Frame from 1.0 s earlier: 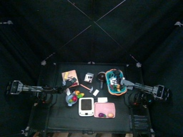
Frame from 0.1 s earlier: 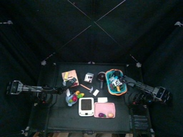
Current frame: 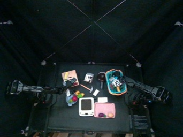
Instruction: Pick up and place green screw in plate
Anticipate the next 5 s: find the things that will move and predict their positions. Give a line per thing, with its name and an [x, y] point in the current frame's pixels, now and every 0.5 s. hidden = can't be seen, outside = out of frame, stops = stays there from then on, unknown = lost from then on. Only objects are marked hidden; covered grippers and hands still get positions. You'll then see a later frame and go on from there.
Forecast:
robot's right gripper: [118, 83] [116, 83] [115, 84] [114, 85] [113, 84] [113, 83] [113, 84] [113, 85] [113, 85] [113, 84] [112, 84]

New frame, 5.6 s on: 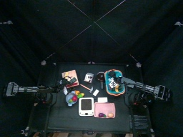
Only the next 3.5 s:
robot's left gripper: [72, 87] [72, 87] [72, 87] [73, 89] [73, 90] [73, 91] [73, 92] [73, 93]
robot's right gripper: [112, 83] [111, 85] [108, 90] [107, 95] [106, 103] [101, 104] [99, 105] [99, 105]

